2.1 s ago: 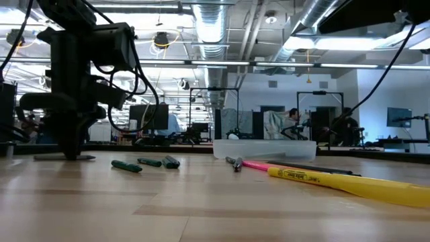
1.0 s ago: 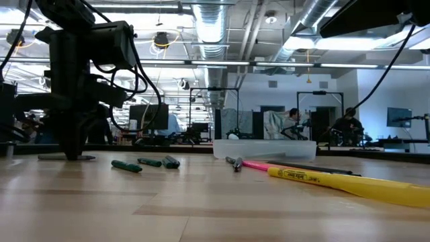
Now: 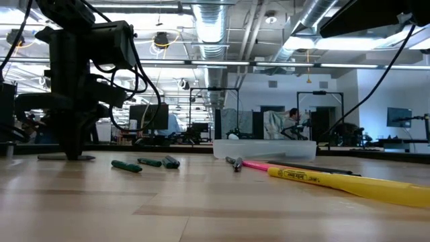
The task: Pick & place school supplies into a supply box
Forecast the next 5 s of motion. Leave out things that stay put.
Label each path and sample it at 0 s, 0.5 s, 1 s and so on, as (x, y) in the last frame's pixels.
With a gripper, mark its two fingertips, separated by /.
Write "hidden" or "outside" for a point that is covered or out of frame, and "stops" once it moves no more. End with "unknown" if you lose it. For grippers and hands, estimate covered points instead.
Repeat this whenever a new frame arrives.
gray pen: (67, 157) (104, 141) (141, 124) (187, 97) (221, 95) (244, 115) (257, 137) (259, 155) stops
robot's left gripper: (77, 161)/(77, 161) (79, 161)/(78, 161) (122, 143)/(122, 143) (195, 87)/(195, 87) (226, 91)/(226, 92) (251, 112)/(251, 113) (256, 126)/(258, 128) (254, 123)/(257, 127) (219, 92)/(219, 94) (169, 104)/(164, 106) (125, 132)/(115, 136)
robot's right gripper: (322, 36)/(322, 33) (320, 37)/(320, 34) (310, 46)/(312, 43) (310, 47)/(312, 43) (310, 47)/(312, 44) (311, 49)/(312, 45) (313, 52)/(314, 48) (312, 51)/(313, 48) (304, 57)/(306, 54) (295, 80)/(298, 76) (261, 94)/(263, 90)

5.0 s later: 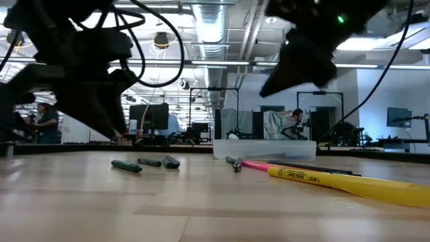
black pen: (313, 168) (313, 168) (313, 168) (313, 168) (322, 169) (331, 169) (361, 170) (379, 171) (380, 171) (376, 162) (327, 117)
robot's left gripper: (125, 132)/(115, 136) (116, 133)/(107, 137) (119, 131)/(110, 136) (121, 130)/(111, 134) (120, 130)/(111, 135) (121, 130)/(111, 135) (121, 130)/(112, 134) (127, 126)/(118, 130) stops
robot's right gripper: (261, 94)/(263, 90) (285, 124)/(289, 124) (296, 117)/(300, 119) (304, 154)/(307, 152) (304, 172)/(308, 170) (343, 182)/(344, 180) (387, 181)/(386, 180) (400, 178)/(399, 177) (397, 176)/(396, 176) (395, 167)/(395, 166) (333, 120)/(333, 119)

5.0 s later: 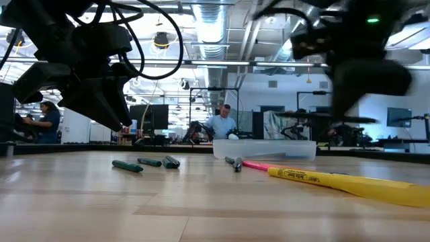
black pen: (327, 117) (282, 119) (271, 138) (269, 155) stops
green marker: (127, 166) (127, 166) (127, 166) (127, 166) (127, 166) (127, 166) (127, 166) (135, 165) (126, 164) (111, 163) (107, 163)
robot's left gripper: (129, 125)/(121, 129) (131, 123)/(123, 127) (131, 123)/(123, 128) (131, 123)/(123, 127) (138, 122)/(128, 126) (141, 148)/(126, 151) (133, 162)/(122, 163) (134, 170)/(126, 171) (111, 174)/(111, 174) (100, 165)/(97, 165) (96, 171)/(93, 172)
robot's right gripper: (333, 120)/(333, 119) (283, 120)/(283, 119) (274, 128)/(275, 127) (267, 128)/(271, 124) (253, 76)/(257, 73) (306, 32)/(306, 31) (361, 10)/(358, 10) stops

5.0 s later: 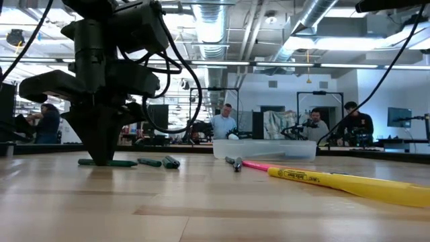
green marker: (107, 163) (107, 163) (107, 163) (149, 139) (190, 116) (232, 92) (238, 116) (243, 137) (246, 153) stops
robot's left gripper: (96, 171)/(93, 172) (98, 171)/(95, 172) (94, 172)/(93, 172) (109, 163)/(108, 163) (160, 133)/(160, 133) (230, 94)/(230, 94) (243, 117)/(243, 117) (239, 124)/(239, 127) (231, 109)/(231, 114) (166, 120)/(158, 121) (142, 127)/(132, 128)
robot's right gripper: (360, 9)/(357, 10) (347, 26)/(345, 26) (342, 34)/(340, 34) (342, 34)/(340, 34) (342, 34)/(340, 34) (342, 34)/(340, 34) (341, 35)/(339, 35) (341, 35)/(339, 35) (325, 48)/(325, 48) (298, 85)/(300, 86) (288, 106)/(290, 111)

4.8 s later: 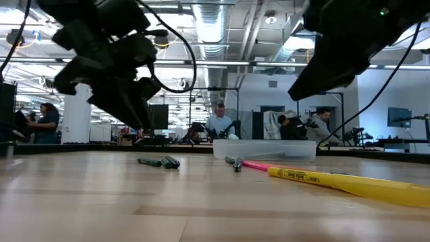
orange pencil with blue eraser: (296, 169) (296, 169) (296, 169) (296, 169) (302, 171) (346, 172) (404, 171) (415, 171) (415, 171) (423, 172) (425, 172)
yellow highlighter: (356, 186) (356, 186) (356, 186) (356, 186) (278, 188) stops
pink highlighter: (266, 167) (266, 167) (266, 167) (266, 167) (240, 172) stops
black pen with silver clip: (238, 165) (238, 165) (238, 165) (238, 165) (221, 164) stops
dark gray marker: (231, 161) (231, 161) (231, 161) (231, 161) (216, 160) (207, 159) stops
robot's left gripper: (150, 128)/(141, 128) (140, 125)/(130, 125) (141, 124)/(130, 125) stops
robot's right gripper: (291, 95)/(293, 98) (280, 133)/(283, 137) (276, 149)/(279, 150) (280, 156)/(284, 157) (282, 169)/(286, 169) (331, 178)/(333, 175) (382, 166)/(381, 162) (387, 156)/(391, 150) (412, 158)/(419, 152) outside outside

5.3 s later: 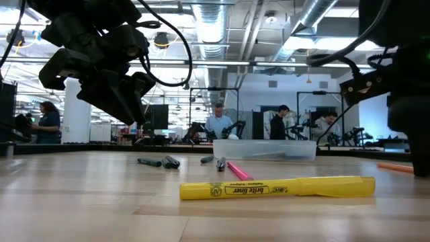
robot's right gripper: outside (427, 171)/(423, 164) (429, 152)/outside (420, 157)/(429, 152) (422, 177)/outside (428, 162)/outside outside outside outside outside outside

